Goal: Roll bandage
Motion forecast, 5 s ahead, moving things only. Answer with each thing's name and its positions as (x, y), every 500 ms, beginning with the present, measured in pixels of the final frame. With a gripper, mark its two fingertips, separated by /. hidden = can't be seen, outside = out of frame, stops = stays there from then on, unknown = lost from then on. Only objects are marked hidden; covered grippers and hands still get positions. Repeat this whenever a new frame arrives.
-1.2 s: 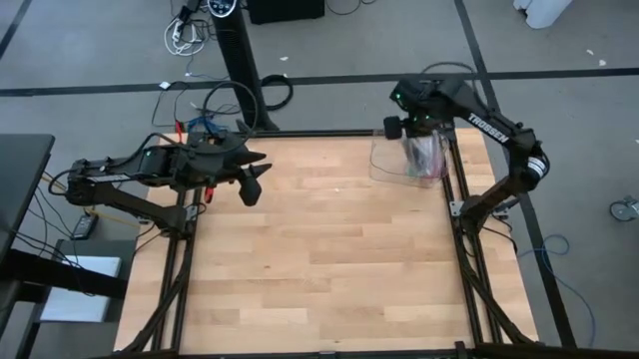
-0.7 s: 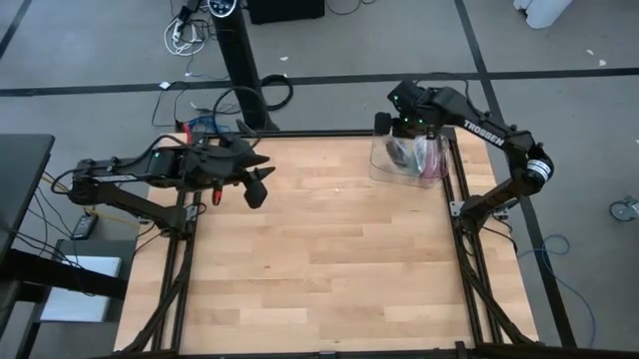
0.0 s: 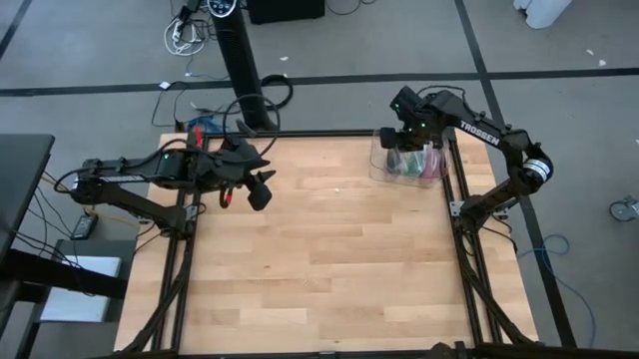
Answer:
robot's left gripper: (271, 162)/(276, 171) (298, 190)/(300, 194) (304, 187)/(304, 187) (269, 181)/(269, 181) (231, 195)/(231, 195) (239, 198)/(239, 198) (242, 193)/(242, 194) (247, 202)/(247, 202) (249, 212)/(249, 213) stops
robot's right gripper: (400, 152)/(403, 152) (386, 141)/(395, 139) (359, 153)/(359, 153) (370, 171)/(370, 171) (381, 181)/(381, 181) (388, 192)/(388, 192) (399, 200)/(399, 200) (398, 216)/(398, 216) (396, 219)/(396, 218) stops

